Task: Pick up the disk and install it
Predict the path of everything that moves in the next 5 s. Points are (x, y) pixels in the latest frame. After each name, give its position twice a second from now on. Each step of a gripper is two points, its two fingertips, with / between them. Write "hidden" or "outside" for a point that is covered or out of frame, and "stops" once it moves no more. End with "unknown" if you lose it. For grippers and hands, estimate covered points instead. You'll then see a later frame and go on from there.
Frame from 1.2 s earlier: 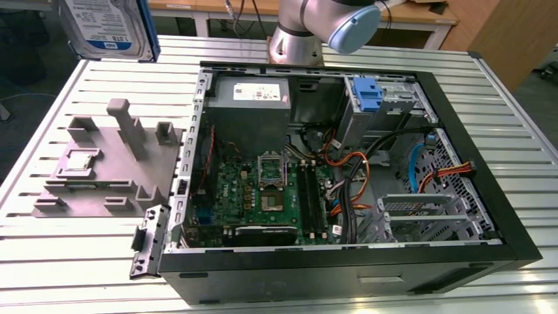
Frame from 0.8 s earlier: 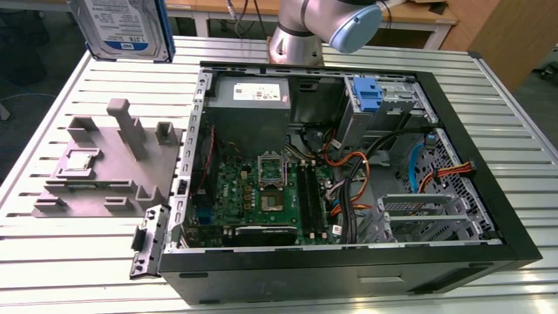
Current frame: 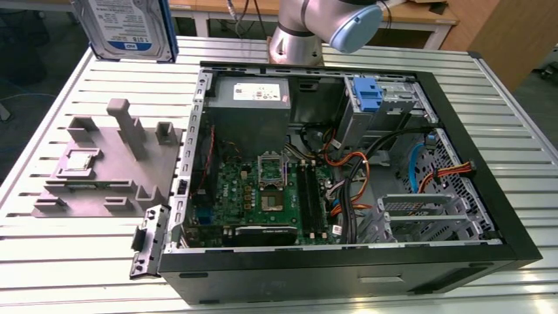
hard disk in blue caddy: (121, 7) (123, 8) (125, 9) (127, 9) (128, 10) (132, 10) (134, 10) (135, 11) (133, 14) (136, 15) (142, 15)

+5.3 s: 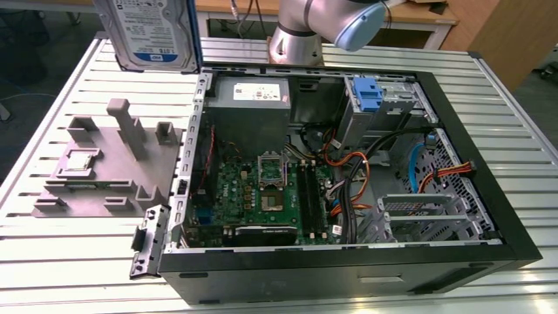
hard disk in blue caddy: (146, 16) (150, 16) (153, 16) (156, 16) (159, 17) (162, 20) (165, 22) (168, 24) (176, 25) (183, 25) (188, 25)
gripper: outside outside outside outside outside outside outside outside outside/(140, 0) outside/(149, 1) outside/(154, 2)

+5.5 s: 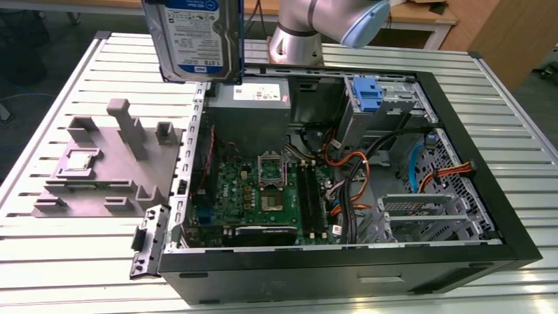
hard disk in blue caddy: (194, 26) (199, 26) (203, 26) (212, 27) (225, 29) (243, 30) (260, 31) (271, 32) (275, 34) (276, 37) (281, 40)
gripper: outside/(160, 2) outside/(166, 3) outside/(171, 4) outside/(180, 5) outside/(195, 6) outside/(214, 7) outside/(235, 9) outside/(246, 10) outside/(246, 12) (247, 5)/(246, 18) (252, 8)/(252, 20)

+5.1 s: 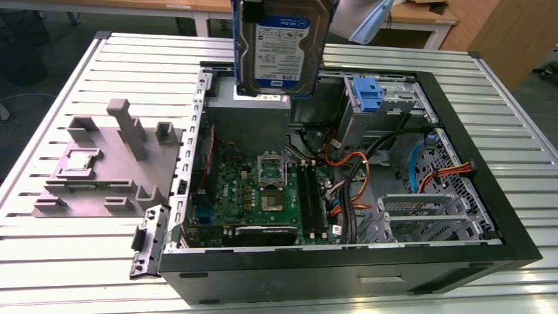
hard disk in blue caddy: (282, 41) (296, 43) (304, 44) (308, 44) (308, 44) (308, 44) (308, 46) (309, 49) (310, 53) (311, 59) (312, 65)
gripper: (255, 8)/(255, 21) (271, 9)/(271, 22) (278, 10)/(278, 23) (280, 11)/(281, 24) (280, 11)/(281, 24) (280, 11)/(281, 24) (280, 13)/(281, 26) (281, 15)/(282, 28) (281, 20)/(282, 33) (282, 27)/(283, 41) (282, 33)/(283, 47)

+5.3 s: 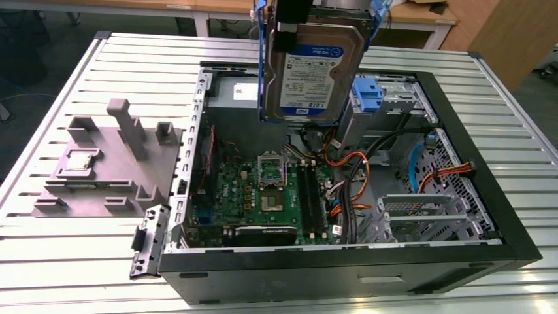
hard disk in blue caddy: (313, 69) (313, 69) (313, 69) (314, 71) (315, 75) (318, 83) (320, 88) (323, 92) stops
gripper: (282, 34)/(283, 49) (283, 35)/(283, 50) (283, 35)/(283, 50) (283, 36)/(284, 50) (283, 41)/(284, 56) (284, 50)/(285, 66) (286, 53)/(287, 70) (288, 58)/(289, 75) stops

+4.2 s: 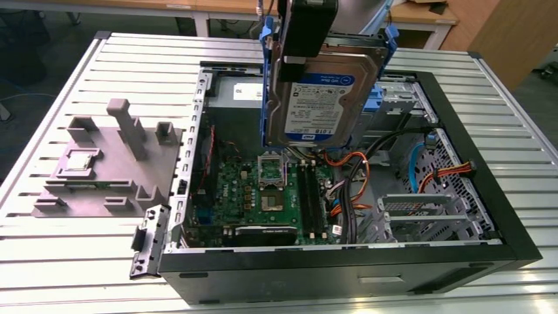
hard disk in blue caddy: (323, 95) (323, 95) (325, 95) (328, 95) (330, 96) (333, 96) (337, 96) (341, 97) (342, 101) (344, 107) (351, 108)
gripper: (288, 60)/(290, 78) (288, 60)/(290, 78) (289, 60)/(291, 78) (296, 60)/(297, 78) (300, 61)/(301, 79) (300, 61)/(302, 79) (304, 61)/(306, 79) (307, 61)/(309, 79) (308, 67)/(310, 85) (309, 72)/(312, 91) (317, 73)/(321, 92)

